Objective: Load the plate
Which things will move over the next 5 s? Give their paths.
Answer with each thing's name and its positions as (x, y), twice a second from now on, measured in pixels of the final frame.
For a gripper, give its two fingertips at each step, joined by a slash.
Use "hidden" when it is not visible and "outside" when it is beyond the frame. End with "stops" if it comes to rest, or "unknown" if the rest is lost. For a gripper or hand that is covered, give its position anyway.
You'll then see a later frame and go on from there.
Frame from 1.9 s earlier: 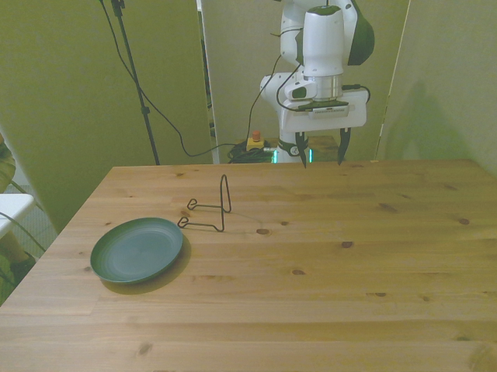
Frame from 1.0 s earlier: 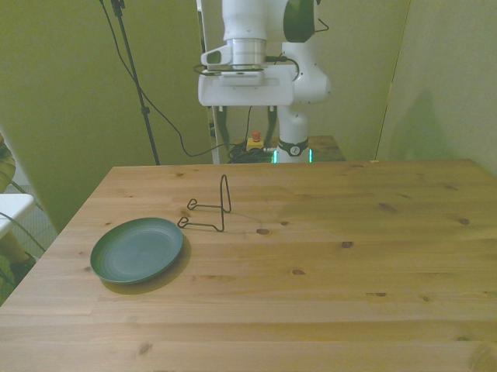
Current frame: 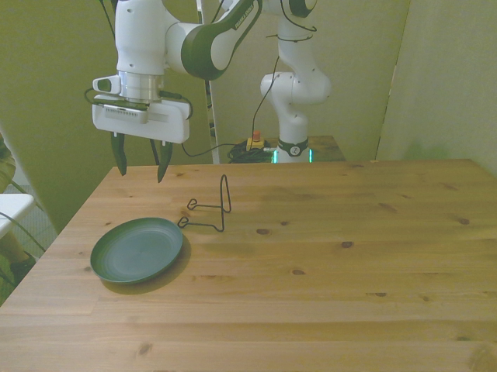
green plate: (137, 250) (137, 250) (137, 250) (137, 250) (136, 250) (135, 250) (134, 250) (129, 251) (118, 251) (115, 246) (114, 243)
robot gripper: (123, 175)/(159, 182) (115, 190)/(152, 197) (136, 211)/(174, 217) (153, 231)/(194, 236) (149, 236)/(188, 241) (144, 241)/(183, 247) (141, 245)/(179, 250) (145, 246)/(174, 250) (152, 248)/(163, 250) (153, 247)/(156, 248) (153, 240)/(156, 240)

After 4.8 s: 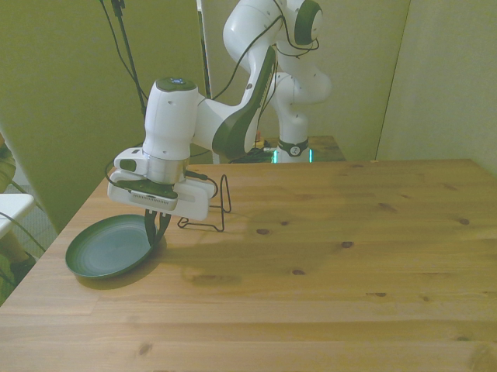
green plate: (113, 246) (118, 234) (123, 222) (136, 201) (152, 205) (172, 184) (190, 172) (201, 170) (207, 162) (208, 161) (210, 167)
robot gripper: (151, 246)/(155, 247) (157, 224)/(160, 225) (163, 201)/(166, 202) (174, 173)/(177, 174) (191, 174)/(194, 175) (209, 150)/(212, 150) (223, 135)/(226, 136) (231, 133)/(235, 133) (235, 126)/(238, 126) (233, 126)/(236, 126) (232, 132)/(235, 132)

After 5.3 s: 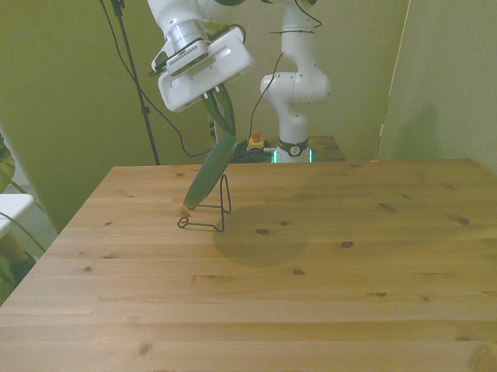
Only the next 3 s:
green plate: (210, 171) (210, 173) (212, 177) (211, 182) (210, 183) (210, 185) (214, 187)
robot gripper: (231, 136)/(235, 136) (230, 138)/(233, 138) (232, 144)/(235, 144) (230, 148)/(234, 148) (230, 151)/(233, 151) (228, 153)/(232, 152) (225, 152)/(232, 150)

